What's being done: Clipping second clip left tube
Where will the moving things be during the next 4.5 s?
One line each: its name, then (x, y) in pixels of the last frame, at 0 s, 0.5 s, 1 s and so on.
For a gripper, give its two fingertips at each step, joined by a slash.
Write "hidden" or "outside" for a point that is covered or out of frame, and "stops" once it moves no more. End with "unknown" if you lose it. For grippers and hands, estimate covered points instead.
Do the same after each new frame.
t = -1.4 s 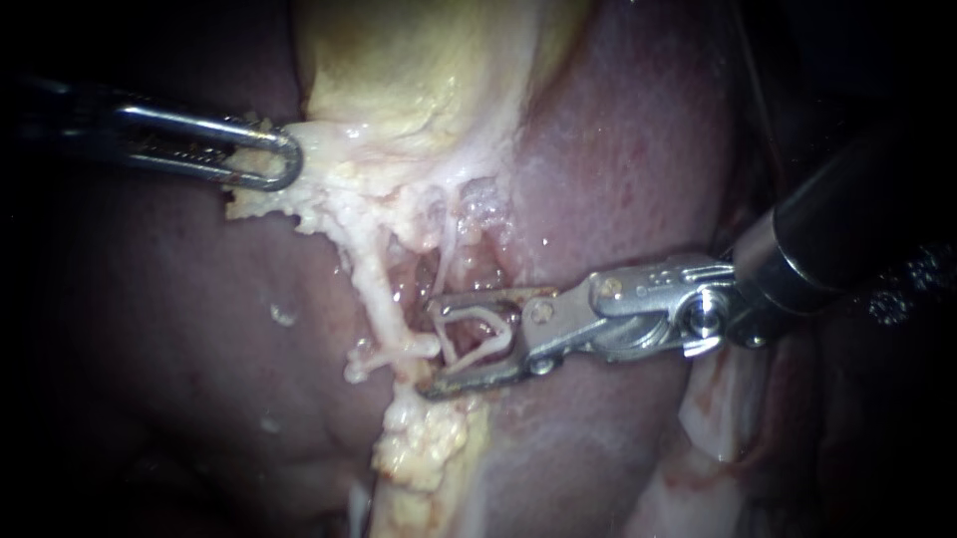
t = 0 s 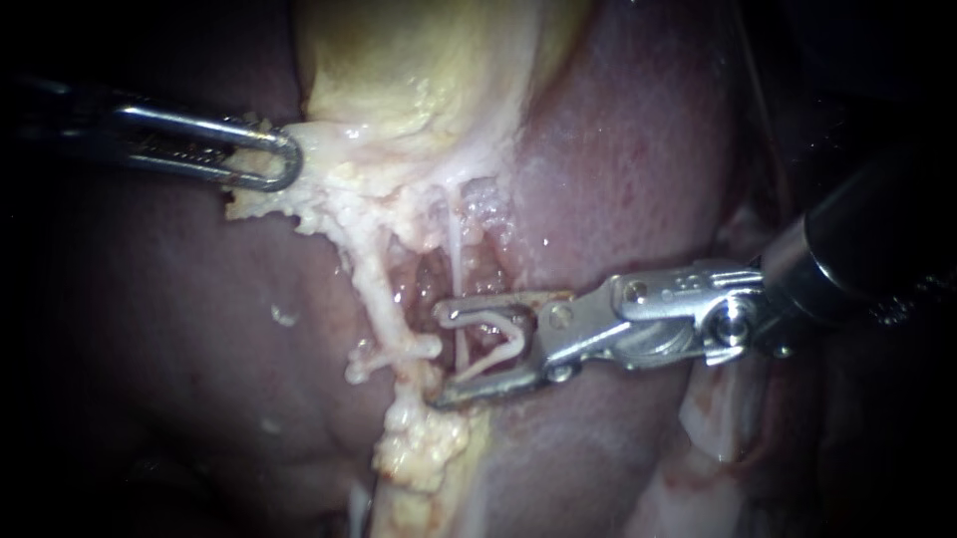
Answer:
white plastic surgical clip: (484, 341) (475, 340) (466, 340) (444, 340) (402, 343) (380, 362) (381, 398) (382, 414) stops
thick white tissue tube: (381, 306) (381, 306) (381, 306) (379, 306) (372, 304) (367, 311) (364, 331) (364, 341) stops
right gripper: (438, 311)/(431, 402) (428, 314)/(424, 401) (419, 317)/(418, 401) (395, 318)/(397, 400) (350, 318)/(353, 399) (325, 334)/(330, 417) (319, 370)/(328, 458) (317, 393)/(326, 466) (315, 404)/(322, 449) (314, 412)/(318, 435)

